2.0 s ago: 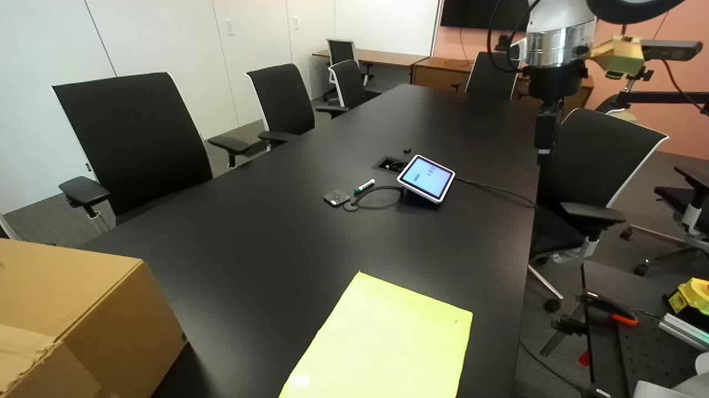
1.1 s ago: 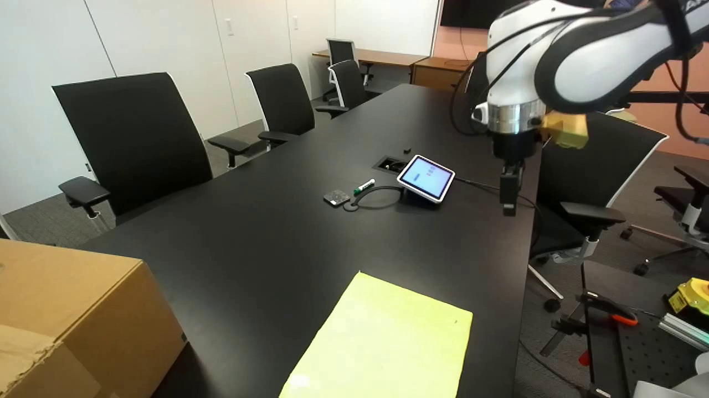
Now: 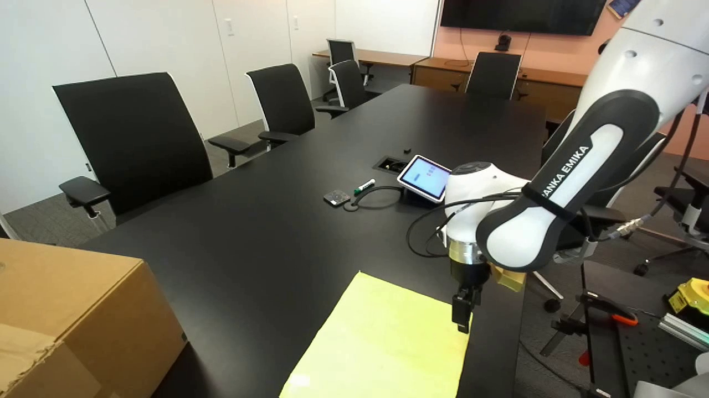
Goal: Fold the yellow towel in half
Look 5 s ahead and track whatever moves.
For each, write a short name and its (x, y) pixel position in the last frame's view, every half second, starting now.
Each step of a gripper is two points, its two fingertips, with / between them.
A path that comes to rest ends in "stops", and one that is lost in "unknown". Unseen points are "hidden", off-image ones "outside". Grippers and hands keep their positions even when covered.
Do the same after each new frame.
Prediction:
gripper: (475, 303)/(464, 329) (473, 312)/(462, 338) (472, 314)/(462, 340) (468, 309)/(458, 335) (459, 307)/(450, 330) (457, 315)/(449, 340) (459, 311)/(453, 338) (460, 303)/(456, 330) (460, 294)/(456, 320) stops

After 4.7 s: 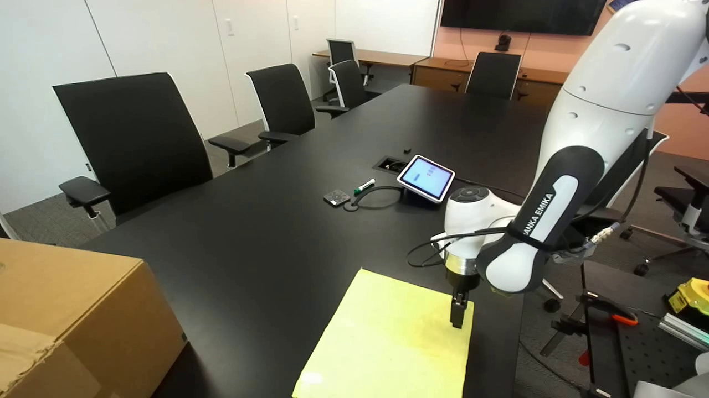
yellow towel: (390, 348) (389, 348) (389, 347) (387, 347) (385, 346) (379, 348) stops
gripper: (462, 298)/(457, 325) (462, 298)/(457, 323) (457, 306)/(455, 321) (453, 314)/(452, 317) (439, 302)/(438, 305) (413, 288)/(412, 291) (381, 281)/(379, 285) (369, 253)/(353, 269) (397, 271)/(379, 295) (424, 320)/(412, 354) (434, 344)/(424, 381)

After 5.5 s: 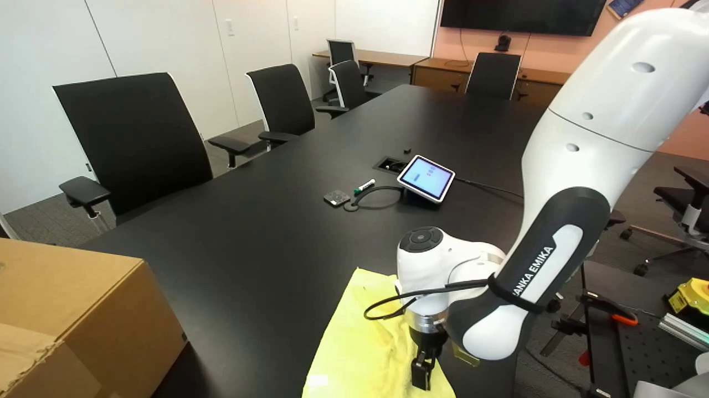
yellow towel: (374, 350) (374, 350) (375, 349) (376, 349) (369, 348) (360, 345) (353, 344) stops
gripper: (436, 349)/(426, 384) (436, 350)/(425, 384) (431, 362)/(426, 377) (430, 373)/(430, 376) (420, 368)/(419, 372) (381, 358)/(380, 362) (345, 363)/(344, 367) (317, 353)/(308, 373) (315, 305)/(292, 346) (412, 262)/(396, 298) (477, 224)/(460, 259)

